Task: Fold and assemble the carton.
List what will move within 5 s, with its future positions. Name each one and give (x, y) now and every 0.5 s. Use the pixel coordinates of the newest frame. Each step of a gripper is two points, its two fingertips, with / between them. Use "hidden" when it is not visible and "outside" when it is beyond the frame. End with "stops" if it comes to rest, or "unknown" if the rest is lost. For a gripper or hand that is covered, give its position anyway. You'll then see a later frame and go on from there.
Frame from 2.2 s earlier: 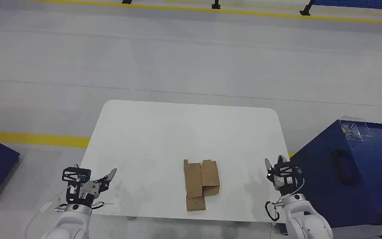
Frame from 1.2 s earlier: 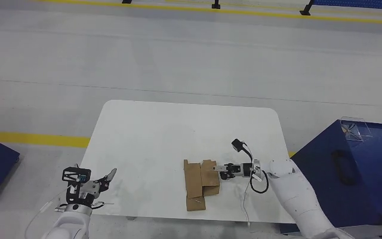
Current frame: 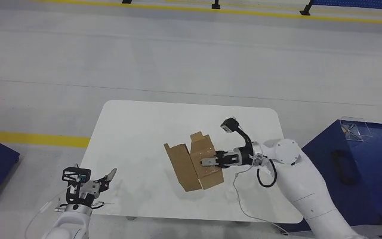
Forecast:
brown cardboard carton: (196, 163) (230, 181) (239, 179) (259, 156) (241, 130) (240, 139) (234, 138) (232, 130) (230, 121) (222, 144) (214, 166)
robot's right gripper: (200, 163)/(200, 163) (243, 186)/(243, 185) (244, 179)/(244, 178) (259, 142)/(259, 143) (219, 134)/(219, 134) (262, 144)/(261, 144) (233, 158)/(233, 157) (244, 157)/(243, 156) (239, 135)/(240, 134) (212, 166)/(212, 166) (225, 173)/(225, 173)

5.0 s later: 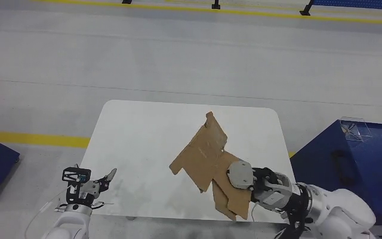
brown cardboard carton: (214, 166) (225, 172) (207, 172) (210, 168) (239, 147) (222, 155) (201, 167) (190, 178) (179, 189) (174, 186) (173, 160)
robot's left gripper: (79, 165)/(117, 170) (79, 165)/(117, 170) (79, 165)/(117, 170) (79, 165)/(117, 170) (79, 165)/(117, 170) (79, 165)/(117, 170) (86, 164)/(123, 171) (148, 185)/(146, 164) (161, 191)/(157, 178) (161, 185)/(161, 184) (150, 150)/(149, 150)
robot's right gripper: (225, 173)/(225, 173) (228, 184)/(228, 183) (221, 178)/(221, 177) (229, 162)/(229, 163) (227, 144)/(227, 144) (233, 150)/(232, 150) (218, 158)/(217, 159) (199, 178)/(198, 178) (187, 188)/(187, 188) (195, 185)/(181, 192) (226, 187)/(200, 173)

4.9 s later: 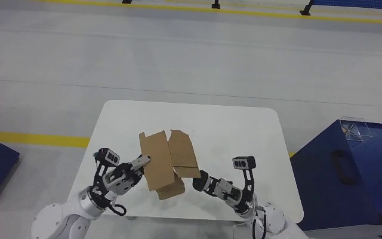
brown cardboard carton: (169, 161) (186, 156) (191, 159) (187, 165) (173, 203) (178, 213) (180, 215) (187, 209) (193, 202) (192, 206) (190, 210)
robot's left gripper: (151, 157)/(151, 157) (170, 157)/(169, 157) (171, 157)/(171, 157) (140, 141)/(115, 130) (148, 142)/(121, 128) (175, 176)/(171, 156) (175, 188)/(171, 165) (165, 176)/(166, 161) (146, 186)/(168, 197) (145, 191)/(170, 204) (154, 196)/(180, 209)
robot's right gripper: (221, 181)/(193, 178) (214, 196)/(202, 164) (194, 174)/(194, 174) (197, 168)/(197, 168) (186, 211)/(186, 211) (187, 221)/(187, 220) (189, 219)/(189, 218) (192, 208)/(192, 207) (203, 201)/(203, 201) (199, 213)/(199, 213) (196, 216)/(196, 216)

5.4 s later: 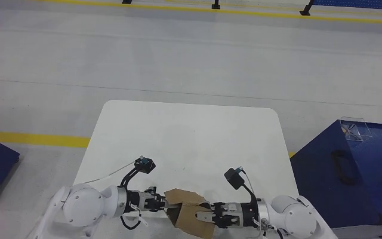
brown cardboard carton: (189, 213) (182, 212) (176, 211) (171, 208) (173, 199) (175, 191) (175, 183) (171, 180) (171, 179) (173, 184) (175, 196)
robot's left gripper: (158, 195)/(179, 205) (157, 198)/(179, 208) (170, 203)/(178, 206) (174, 197)/(174, 197) (182, 201)/(182, 200) (190, 199)/(190, 198) (187, 196)/(187, 195) (185, 192)/(185, 192) (185, 189)/(184, 189) (184, 192)/(184, 191) (188, 210)/(188, 210)
robot's right gripper: (195, 215)/(195, 215) (192, 217)/(192, 216) (195, 217)/(194, 217) (199, 218)/(197, 203) (219, 187)/(225, 167) (214, 179)/(229, 163) (190, 196)/(210, 177) (193, 194)/(211, 173) (189, 200)/(207, 176) (194, 189)/(213, 171) (194, 185)/(214, 169)

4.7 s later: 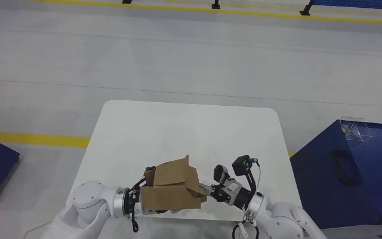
brown cardboard carton: (174, 186) (175, 199) (177, 197) (178, 195) (179, 195) (175, 187) (171, 181) stops
robot's left gripper: (186, 198)/(186, 198) (188, 212)/(188, 212) (190, 207)/(190, 207) (191, 207)/(191, 207) (192, 208)/(192, 207) (193, 205)/(193, 204) (183, 185)/(183, 184) (185, 189)/(185, 189) stops
robot's right gripper: (195, 187)/(215, 170) (194, 186)/(214, 169) (211, 183)/(226, 163) (195, 192)/(213, 172) (191, 190)/(209, 171) (194, 187)/(211, 169) (203, 187)/(219, 169) (189, 185)/(209, 168) (191, 178)/(214, 161) (192, 164)/(226, 147) (180, 174)/(214, 154)

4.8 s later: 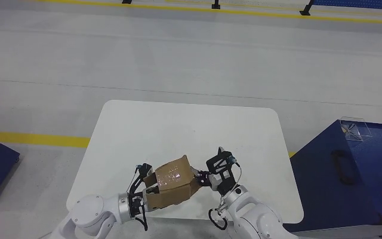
robot's left gripper: (185, 189)/(185, 189) (183, 187)/(183, 187) (182, 186)/(182, 185) (185, 186)/(184, 185) (188, 191)/(188, 191) (188, 192)/(188, 192) (188, 192)/(188, 192) (189, 194)/(189, 194) (189, 194)/(189, 194) stops
robot's right gripper: (186, 168)/(220, 150) (176, 178)/(210, 156) (194, 165)/(225, 153) (188, 191)/(206, 177) (193, 183)/(212, 169) (191, 181)/(211, 168) (188, 182)/(210, 169) (189, 180)/(211, 167) (186, 181)/(209, 168) (195, 179)/(215, 168) (189, 182)/(209, 170)

